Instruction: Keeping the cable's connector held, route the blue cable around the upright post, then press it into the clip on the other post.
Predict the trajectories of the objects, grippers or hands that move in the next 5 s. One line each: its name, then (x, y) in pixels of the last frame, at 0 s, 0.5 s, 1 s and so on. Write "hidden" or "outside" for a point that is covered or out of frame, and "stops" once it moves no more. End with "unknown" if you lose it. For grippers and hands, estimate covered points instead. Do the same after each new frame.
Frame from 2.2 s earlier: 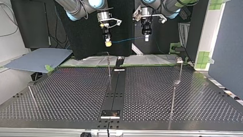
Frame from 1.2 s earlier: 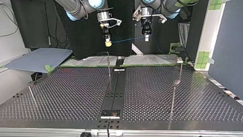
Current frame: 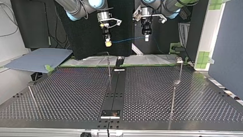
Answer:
blue cable with connector: (140, 38) (140, 38) (140, 37) (140, 37) (140, 37) (141, 38) (146, 42) (148, 50) (150, 59) (153, 67) (155, 75)
robot's left gripper: (146, 40) (146, 40) (147, 38) (147, 38) (147, 38) (148, 39) (153, 43) (158, 53) (165, 62) (176, 73) (187, 84)
robot's right gripper: (109, 43) (109, 43) (109, 43) (108, 44) (109, 39) (110, 41) (114, 50) (117, 59) (116, 67) (116, 74) (119, 82)

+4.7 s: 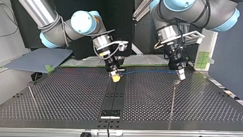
blue cable with connector: (154, 71) (156, 78) (157, 84) (157, 88) (157, 92) (156, 90) (155, 87) (153, 84) (152, 82) (151, 80) (151, 78)
robot's left gripper: (182, 77) (188, 86) (192, 96) (202, 106) (193, 106) (189, 105) (181, 101) (180, 101) (178, 100) (176, 99) (175, 97)
robot's right gripper: (117, 77) (118, 86) (118, 95) (119, 97) (118, 96) (119, 93) (121, 85) (122, 78) (121, 73) (120, 67) (121, 62)

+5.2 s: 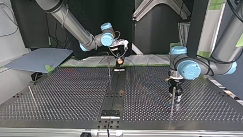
blue cable with connector: (151, 76) (150, 74) (149, 73) (148, 72) stops
robot's left gripper: (175, 98) (175, 98) (175, 98) (176, 98) (176, 98) (176, 98) (177, 97) (177, 95) (177, 94) (177, 95) (178, 93)
robot's right gripper: (120, 60) (120, 55) (117, 48) (114, 45) (107, 46) (102, 48) (97, 48) (94, 47) (92, 48) stops

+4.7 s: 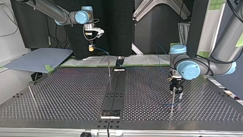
robot's left gripper: (176, 95) (181, 94) (182, 96) (179, 96) (179, 90) (180, 87) (185, 84) (189, 81) (189, 84) (184, 81) (185, 79)

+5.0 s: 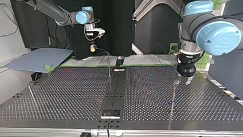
robot's left gripper: (185, 79) (184, 78) (172, 81) (159, 89) (143, 87) (148, 88) (152, 89) (156, 92) (160, 94) (158, 91) (155, 87)

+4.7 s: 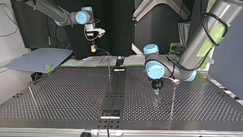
robot's left gripper: (158, 90) (154, 84) (152, 79) (150, 74) (144, 71) (139, 69) (131, 64) (122, 59) (116, 58) (111, 56) (111, 56)

